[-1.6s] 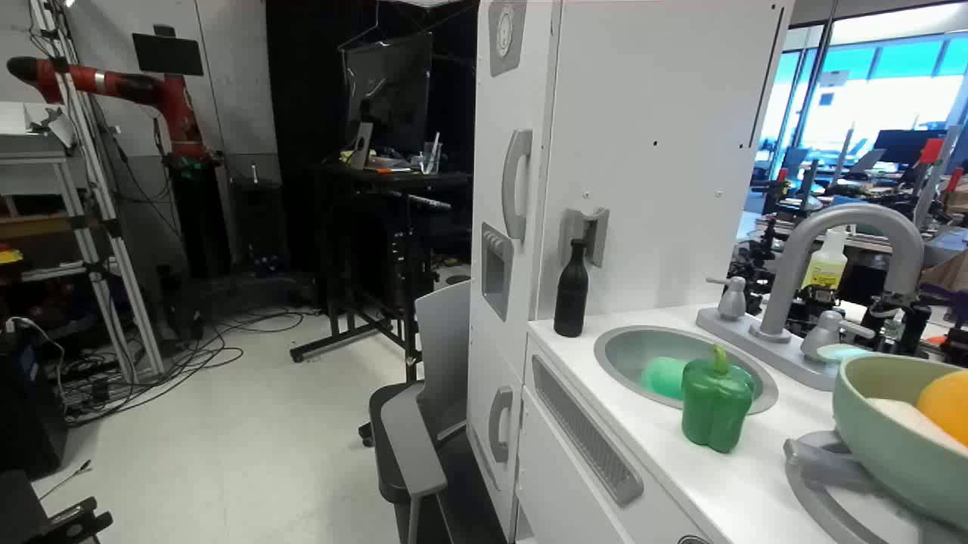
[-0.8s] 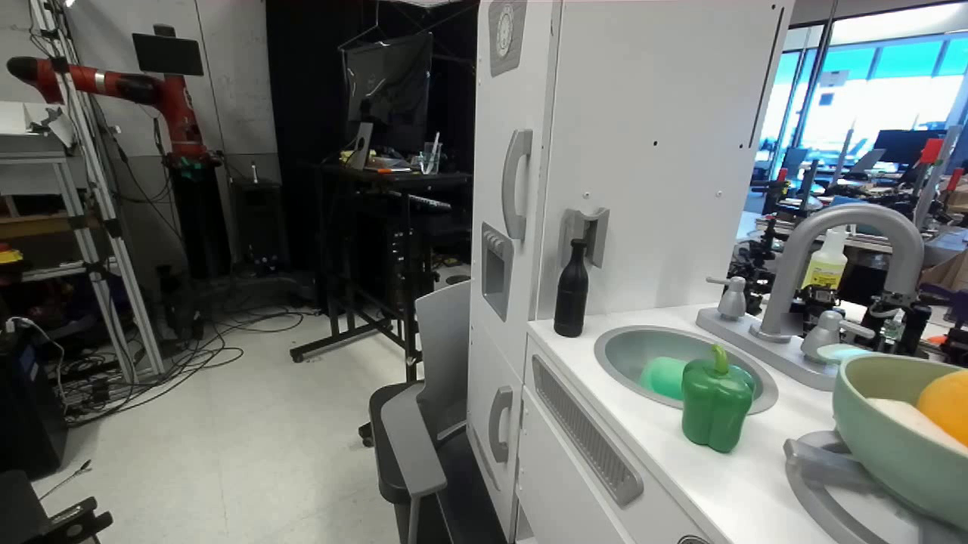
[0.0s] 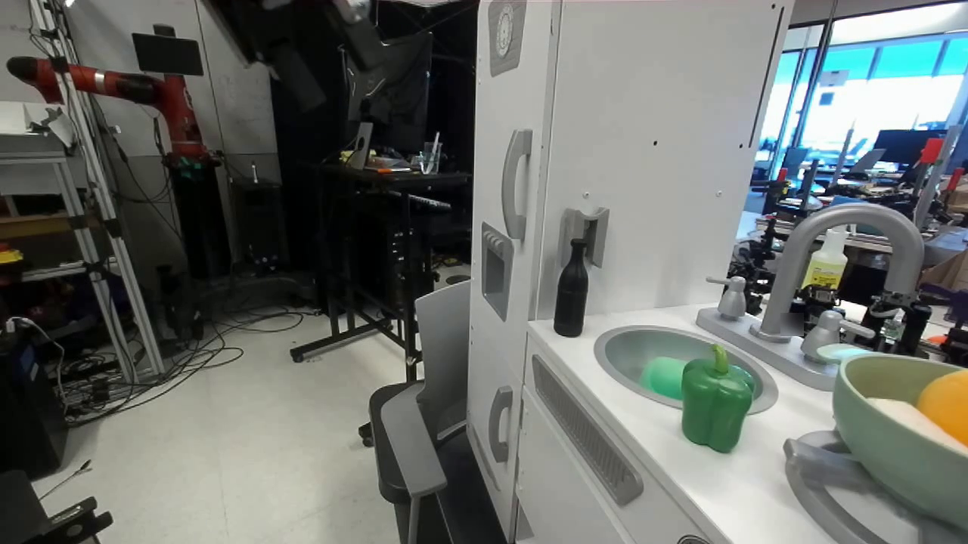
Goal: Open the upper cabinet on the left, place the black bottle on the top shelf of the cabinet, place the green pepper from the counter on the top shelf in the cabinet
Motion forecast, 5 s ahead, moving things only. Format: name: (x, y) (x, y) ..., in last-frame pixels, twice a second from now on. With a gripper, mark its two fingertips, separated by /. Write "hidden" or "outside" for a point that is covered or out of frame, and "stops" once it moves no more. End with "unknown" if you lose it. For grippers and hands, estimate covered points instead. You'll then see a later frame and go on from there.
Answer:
white cabinet door with clock: (508, 171) (508, 171) (508, 171) (508, 171) (508, 171) (508, 171) (508, 171) (506, 171) (498, 172) (474, 174) (448, 173)
gripper: (374, 68)/(318, 105) (470, 132)/(420, 144) (513, 149)/(467, 155) (516, 162)/(477, 165) (520, 169)/(483, 171) (525, 166)/(489, 169) (524, 170)/(497, 173) (521, 179)/(513, 180) (505, 180)/(501, 180) (462, 179)/(460, 179) (422, 178)/(421, 178)

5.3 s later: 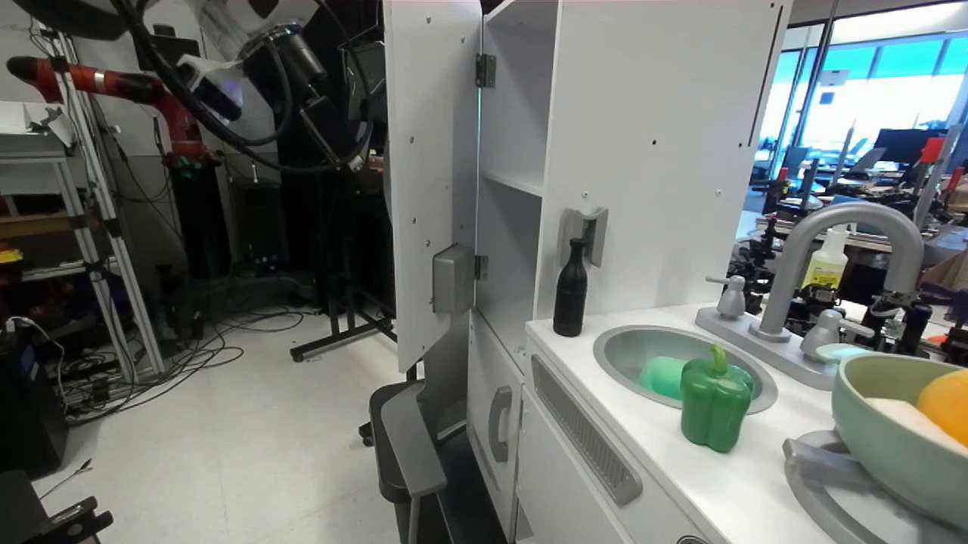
white cabinet door with clock: (433, 171) (417, 166) (404, 161) (398, 155) (410, 151) (433, 148) stops
gripper: (372, 187)/(369, 188) (312, 181)/(298, 188) (220, 151)/(188, 156) (117, 80)/(48, 88) (153, 58)/(47, 73) (339, 201)/(235, 217) (484, 255)/(365, 273) (602, 286)/(487, 311) (622, 285)/(537, 307) (647, 326)/(574, 349) (611, 303)/(550, 323)

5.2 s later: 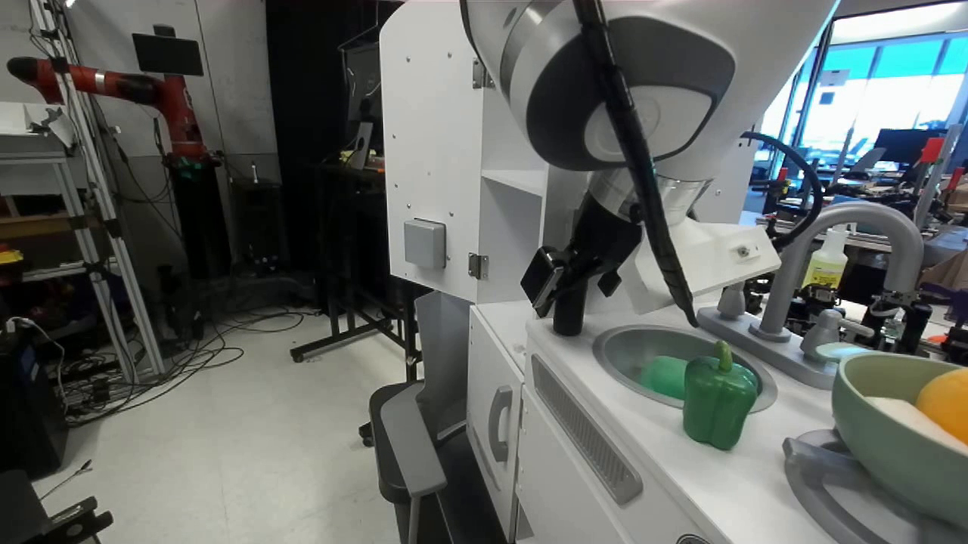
black bottle: (572, 293) (572, 293) (571, 294) (571, 295) (570, 296) (501, 229) (422, 152) (377, 93) (458, 107) (470, 133) (501, 137)
gripper: (601, 293)/(541, 312) (596, 290)/(538, 307) (595, 291)/(544, 307) (581, 301)/(561, 307) (566, 305)/(550, 310) (501, 288)/(483, 292) (376, 211)/(353, 215) (395, 110)/(374, 118) (479, 123)/(464, 134) (486, 148)/(475, 160) (523, 145)/(512, 158)

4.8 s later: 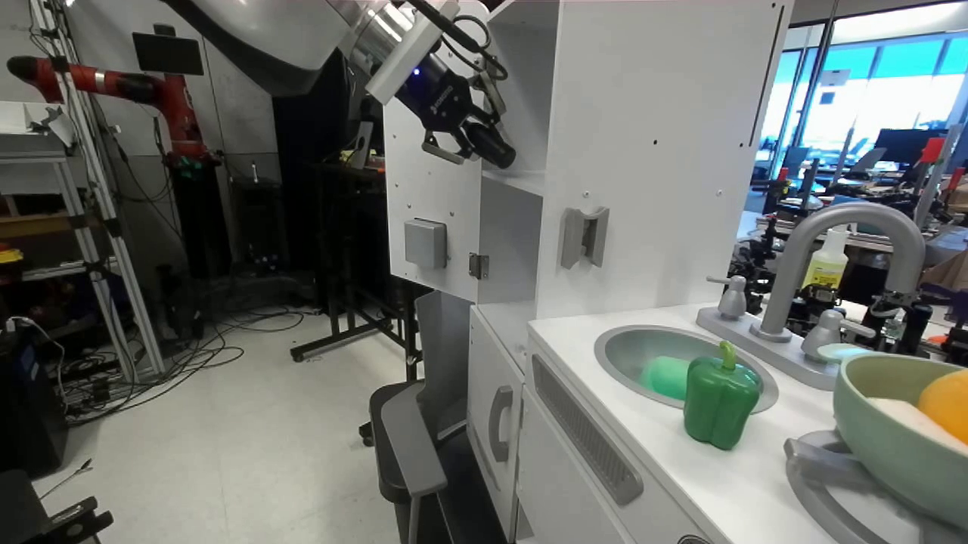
black bottle: (484, 141) (527, 132) hidden hidden hidden hidden hidden hidden hidden hidden hidden
gripper: (506, 151)/(495, 163) (548, 139)/(537, 153) (581, 138)/(562, 163) (590, 117)/(551, 170) (557, 125)/(519, 173) (509, 138)/(471, 177) (436, 137)/(388, 170) (357, 137)/(277, 168) (229, 191)/(137, 218) (225, 323)/(137, 300) (558, 190)/(449, 168)

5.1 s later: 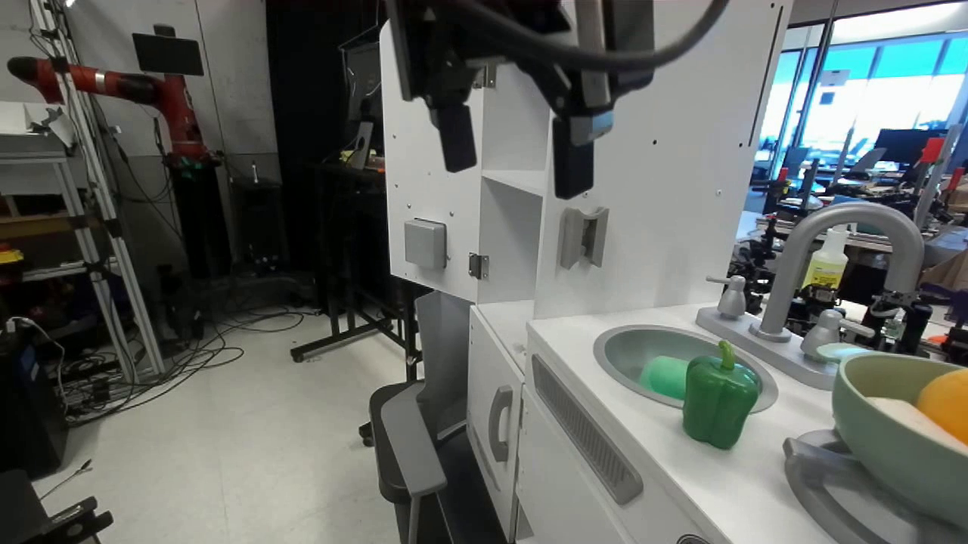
green bell pepper: (720, 399) (720, 399) (720, 399) (720, 399) (720, 399) (720, 399) (720, 399) (720, 399) (720, 399) (716, 399) (701, 394)
gripper: (571, 194)/(468, 171) (631, 302)/(533, 259) (742, 386)/(606, 318) (856, 417)/(692, 346) (859, 406)/(705, 348) (811, 384)/(675, 341) (799, 389)/(665, 348) (787, 404)/(660, 363) (762, 392)/(641, 355) (755, 395)/(635, 357) (729, 403)/(653, 378)

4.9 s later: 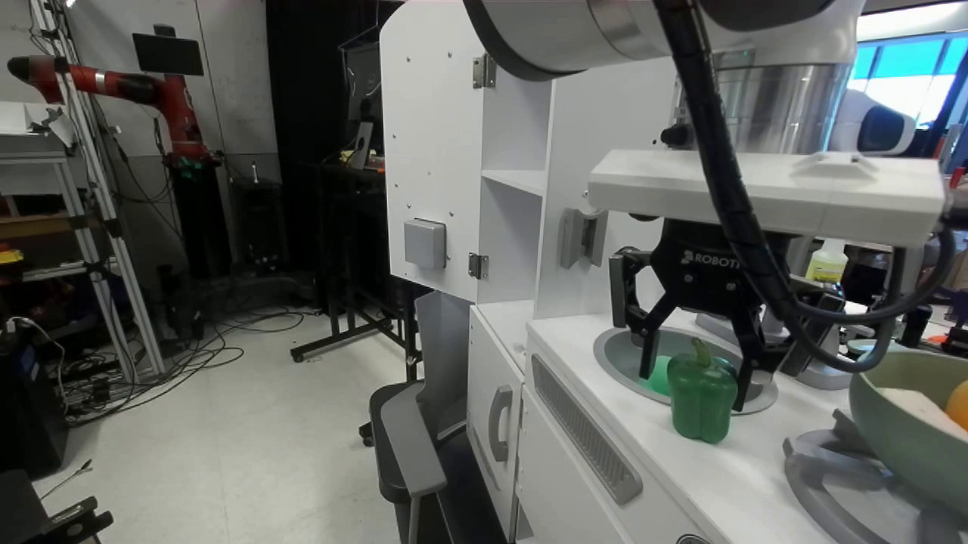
green bell pepper: (702, 394) (696, 389) (602, 315) (441, 261) (456, 207) (471, 154) (482, 115) hidden hidden hidden hidden
gripper: (735, 403)/(649, 374) (724, 400)/(663, 381) (628, 322)/(577, 312) (458, 273)/(408, 269) (453, 138)/(404, 151) (471, 97)/(437, 121) (517, 110)/(491, 137) (574, 118)/(550, 146) (591, 107)/(549, 160) (561, 114)/(520, 164) (496, 124)/(454, 164)

